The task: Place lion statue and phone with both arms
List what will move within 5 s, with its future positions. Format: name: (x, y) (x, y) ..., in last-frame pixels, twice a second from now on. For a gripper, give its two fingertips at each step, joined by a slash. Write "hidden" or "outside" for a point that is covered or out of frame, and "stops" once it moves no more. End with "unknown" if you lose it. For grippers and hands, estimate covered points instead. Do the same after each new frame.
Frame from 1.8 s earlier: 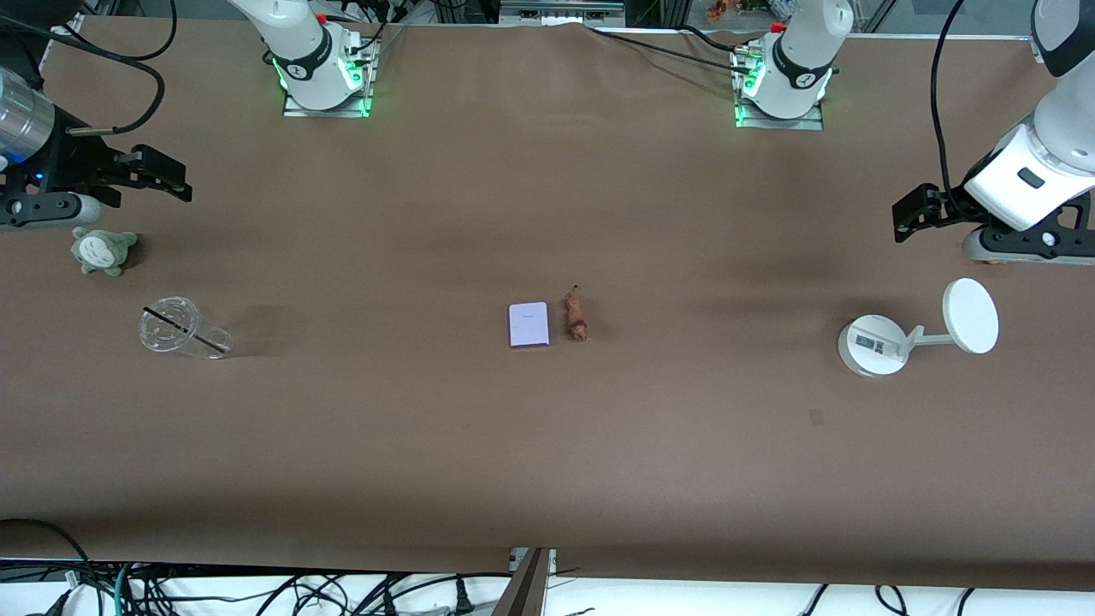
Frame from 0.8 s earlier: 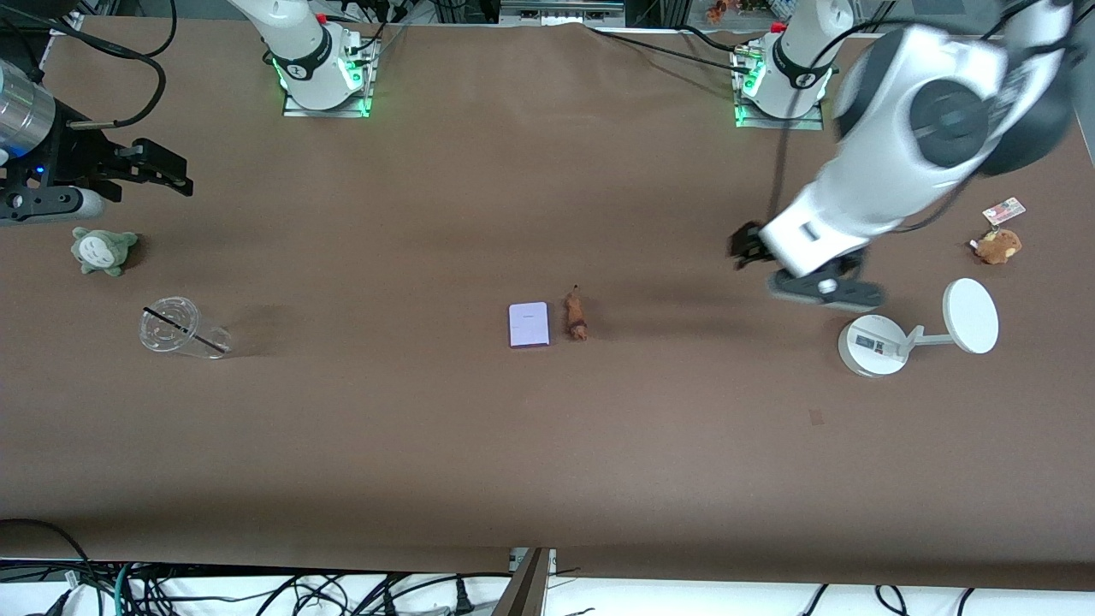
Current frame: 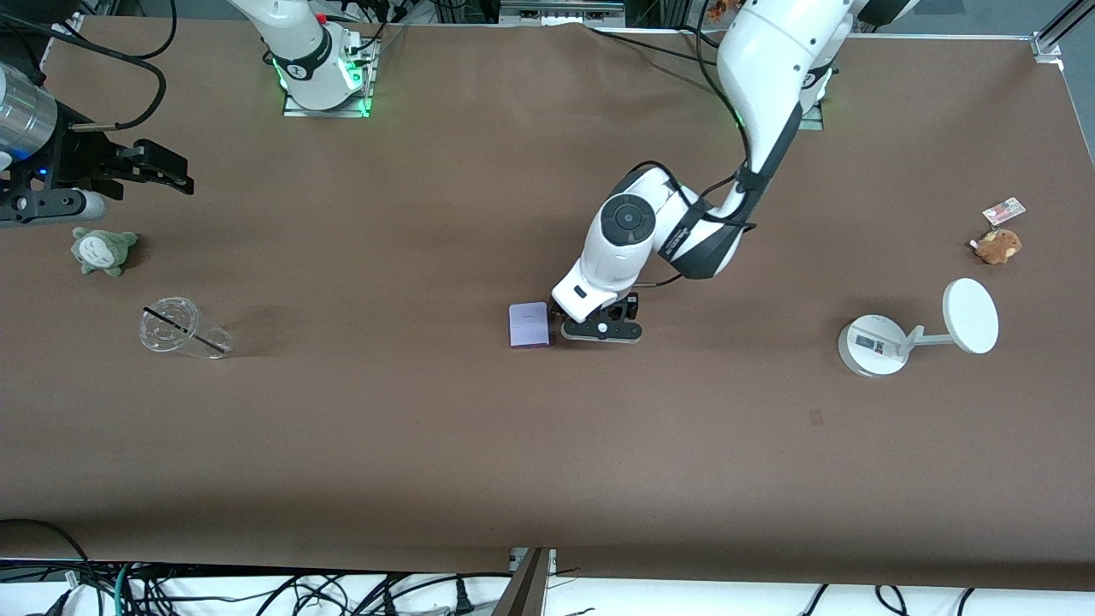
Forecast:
robot's left gripper: (566, 312)/(611, 315) (564, 316)/(599, 314) (581, 327)/(597, 325) (700, 345)/(719, 342) (796, 350)/(815, 351) (800, 343)/(817, 345) (795, 345)/(841, 351) (858, 318)/(921, 324) (910, 265)/(984, 270) (910, 222)/(982, 224) (925, 201)/(996, 202)
robot's right gripper: (124, 193)/(189, 189) (131, 201)/(195, 196) (131, 208)/(196, 202) (139, 208)/(203, 202) (218, 224)/(281, 217) (346, 265)/(402, 266) (439, 287)/(490, 286) (477, 306)/(524, 302) (500, 327)/(544, 320) (515, 335)/(557, 325) (515, 339)/(552, 332)

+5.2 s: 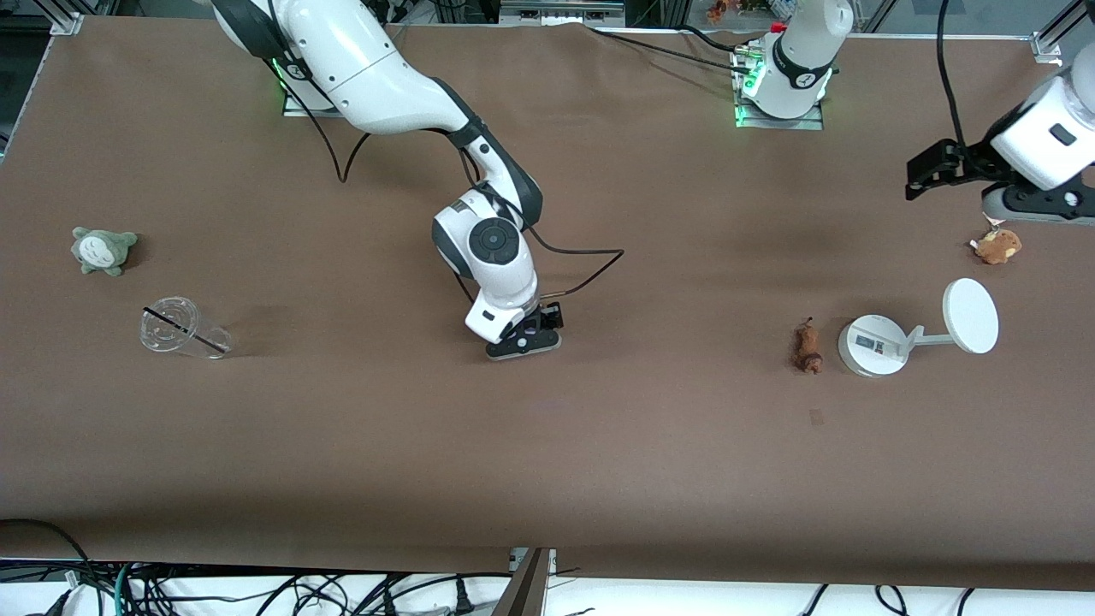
lavender folded phone: hidden (443, 318) (323, 308) (271, 322) (267, 339) (270, 349) (271, 355) stops
robot's left gripper: (910, 191)/(981, 195) (883, 217)/(953, 223) (874, 226)/(942, 231) (878, 229)/(946, 233) (881, 227)/(949, 230) (869, 232)/(935, 237) stops
robot's right gripper: (508, 341)/(545, 334) (426, 332)/(472, 327) (292, 322)/(342, 315) (240, 337)/(286, 328) (243, 355)/(286, 346) (240, 370)/(280, 361) (246, 372)/(285, 365) (254, 374)/(291, 368) (251, 377)/(295, 369) (234, 347)/(281, 341) (184, 280)/(237, 274)

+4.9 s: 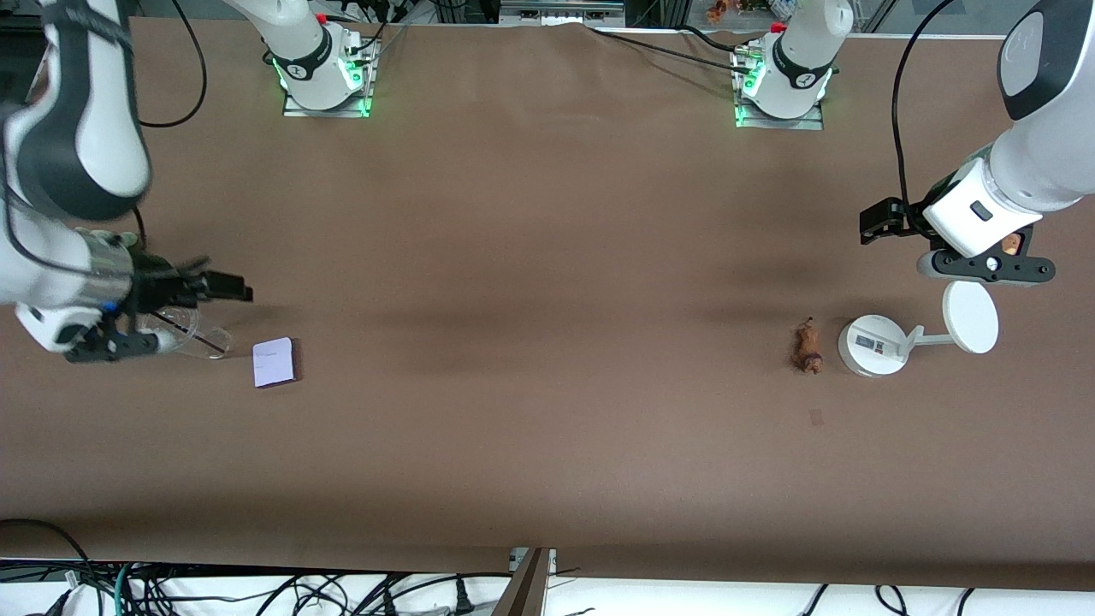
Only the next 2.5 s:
robot's right gripper: (197, 301)/(248, 295) (171, 244)/(230, 240) (176, 242)/(235, 239) (175, 236)/(235, 236) (152, 214)/(211, 219) (139, 197)/(200, 199)

